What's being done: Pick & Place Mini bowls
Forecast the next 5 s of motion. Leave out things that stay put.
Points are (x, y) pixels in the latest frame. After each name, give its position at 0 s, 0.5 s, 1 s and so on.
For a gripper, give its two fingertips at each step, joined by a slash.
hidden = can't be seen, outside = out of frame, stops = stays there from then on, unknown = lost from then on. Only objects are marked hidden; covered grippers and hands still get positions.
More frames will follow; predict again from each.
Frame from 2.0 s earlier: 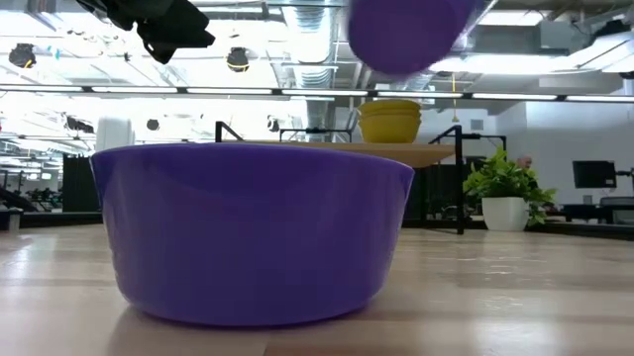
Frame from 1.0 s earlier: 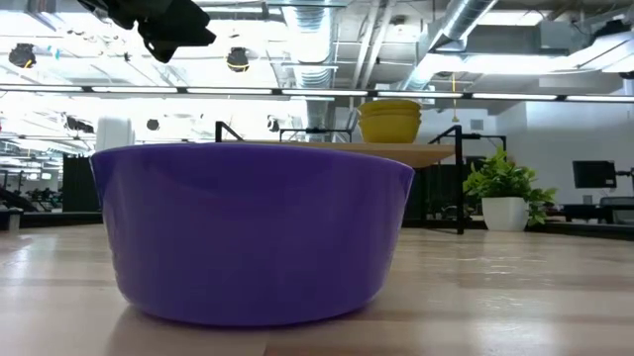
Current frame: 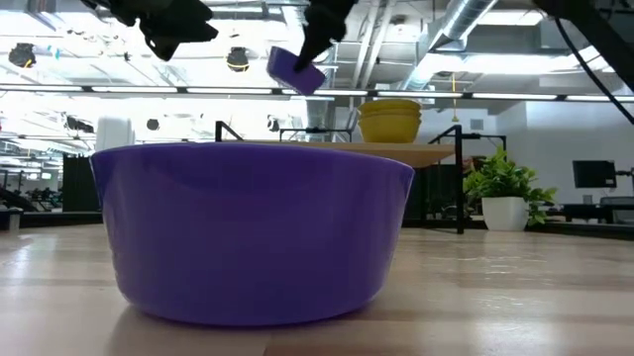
purple mini bowl: (295, 72) (296, 113) (299, 117) (300, 121) (298, 127) (298, 133) stops
robot's left gripper: (217, 34)/(209, 17) (220, 27)/(212, 10) (221, 24)/(213, 6) (221, 23)/(214, 5) (221, 22)/(214, 4) (221, 22)/(214, 4) (223, 19)/(215, 0) stops
robot's right gripper: (295, 67)/(295, 67) (298, 110)/(298, 110) (304, 118)/(304, 118) (305, 121)/(305, 121) (306, 122)/(305, 121) (305, 118)/(302, 115) (319, 49)/(315, 50) outside outside outside outside

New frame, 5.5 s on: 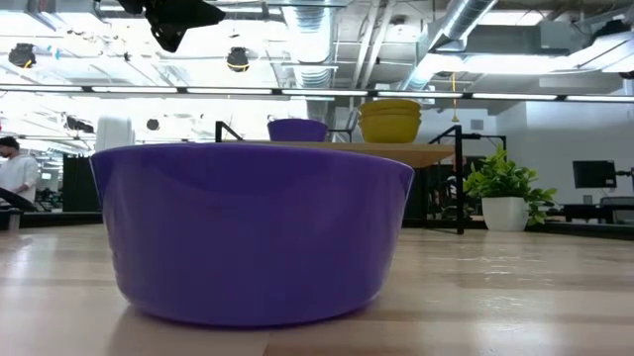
purple mini bowl: (252, 231) (252, 231) (252, 231) (252, 231) (252, 231) (255, 232) (269, 233) hidden hidden hidden hidden
robot's right gripper: outside outside outside/(391, 4) (438, 66)/(375, 71) (471, 129)/(401, 127) (480, 199)/(405, 189) (436, 203)/(408, 198) (421, 143)/(421, 143) outside outside outside

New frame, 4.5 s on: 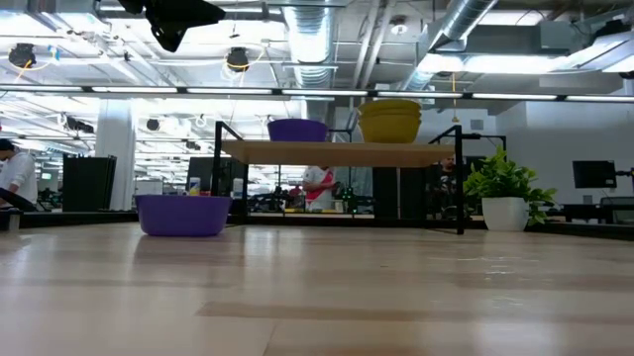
purple mini bowl: hidden hidden (302, 11) (297, 76) (303, 87) (305, 96) (302, 104) (300, 112) (299, 116) (299, 117) (296, 126)
robot's right gripper: outside outside (313, 7)/(313, 7) (310, 79)/(310, 79) (317, 87)/(317, 87) (321, 95)/(321, 95) (318, 93)/(318, 93) (315, 109)/(315, 109) (314, 114)/(314, 114) stops

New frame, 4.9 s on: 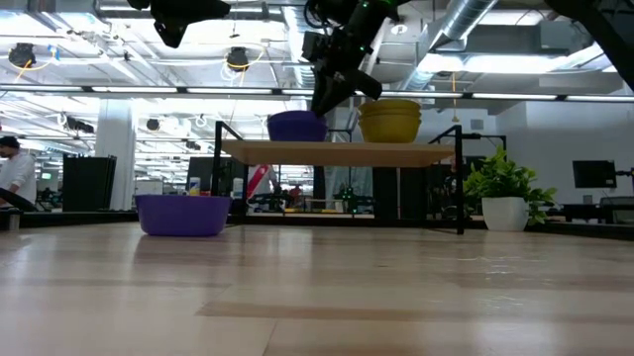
robot's left gripper: (229, 8)/outside (229, 8)/outside (229, 7)/outside (231, 2)/outside outside stops
robot's right gripper: (316, 114)/(312, 111) (317, 109)/(313, 105) (321, 55)/(317, 52) (358, 2)/(355, 3) outside outside/(408, 7) (428, 26)/(424, 34) (463, 15)/(460, 23) (493, 8)/(489, 17) (509, 16)/(506, 25) (498, 51)/(494, 61)

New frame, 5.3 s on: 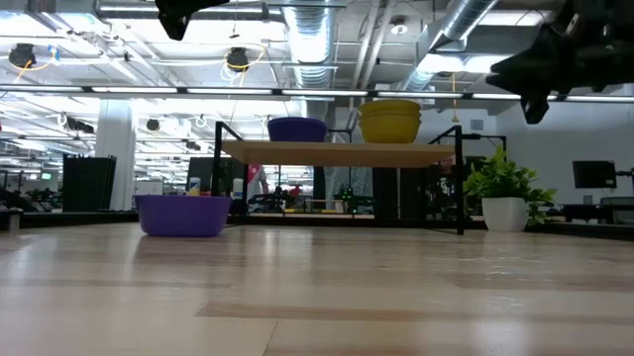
purple mini bowl: (183, 216) (183, 216) (183, 216) (183, 216) (183, 216) (183, 216) (183, 216) (181, 215) (174, 215) (167, 215) (181, 197)
robot's left gripper: outside outside outside (234, 46)/(232, 35) (212, 91)/(204, 82) (189, 144)/(182, 137) (169, 177)/(158, 176) (158, 193)/(145, 193) (155, 209)/(143, 210) (154, 209)/(152, 209) (166, 191)/(166, 191)
robot's right gripper: (488, 69)/(485, 78) (482, 88)/(480, 97) (481, 71)/(479, 80) stops

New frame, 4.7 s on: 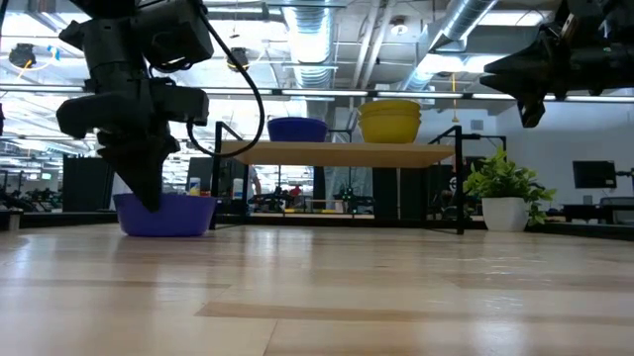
purple mini bowl: (164, 215) (191, 185) (258, 97) (325, 5) hidden hidden hidden hidden (310, 4) (305, 69) (303, 95)
robot's left gripper: (153, 208)/(153, 208) (188, 163)/(188, 163) (254, 61)/(254, 61) outside outside outside outside outside outside (306, 61)/(306, 61) (303, 87)/(303, 87)

